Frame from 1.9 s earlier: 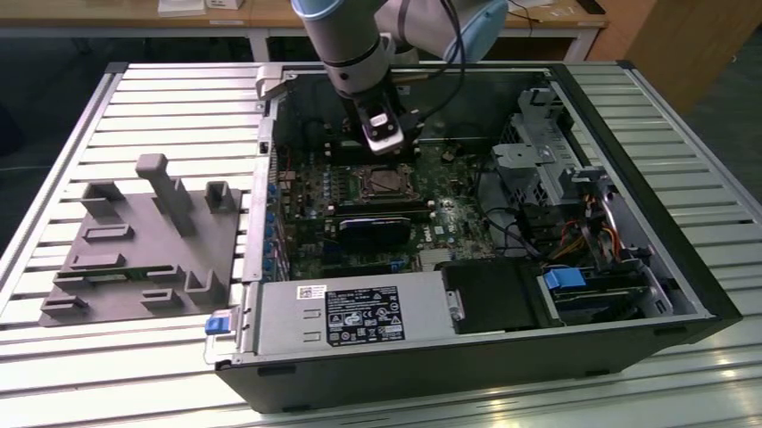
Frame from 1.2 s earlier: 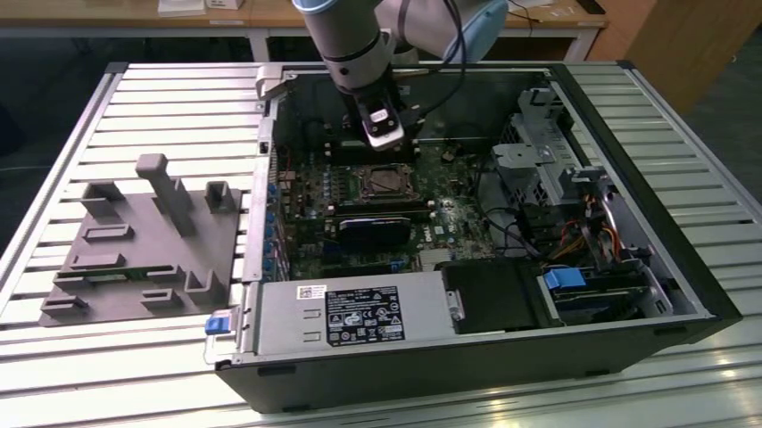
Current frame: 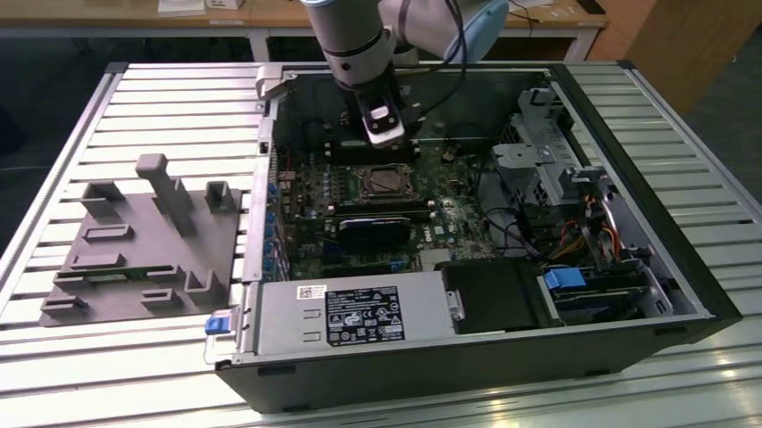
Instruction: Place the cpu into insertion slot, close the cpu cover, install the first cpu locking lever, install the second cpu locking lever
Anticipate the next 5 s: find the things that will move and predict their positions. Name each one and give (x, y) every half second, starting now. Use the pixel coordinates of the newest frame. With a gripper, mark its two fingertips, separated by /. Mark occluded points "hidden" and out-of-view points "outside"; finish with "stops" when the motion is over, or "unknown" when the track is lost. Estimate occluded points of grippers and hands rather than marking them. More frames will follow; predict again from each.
gripper: (393, 160)/(393, 160) (385, 163)/(385, 163) (383, 163)/(383, 163) (383, 163)/(383, 163) (383, 163)/(383, 163) (382, 167)/(382, 167) (382, 172)/(381, 172) (381, 177)/(381, 177) (382, 180)/(382, 180) (386, 181)/(386, 181) (389, 181)/(388, 181)

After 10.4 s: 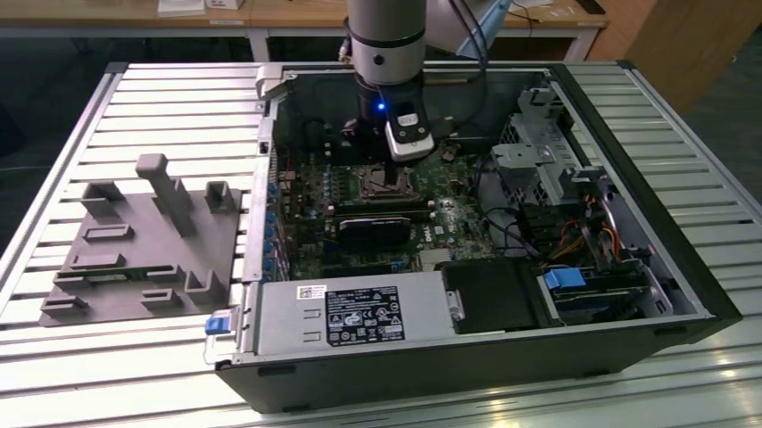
gripper: (392, 186)/(392, 186) (392, 191)/(392, 191) (391, 193)/(391, 193) (391, 194)/(390, 194) (385, 195)/(385, 195) (384, 195)/(384, 195) (383, 196)/(383, 196) (381, 195)/(381, 195) stops

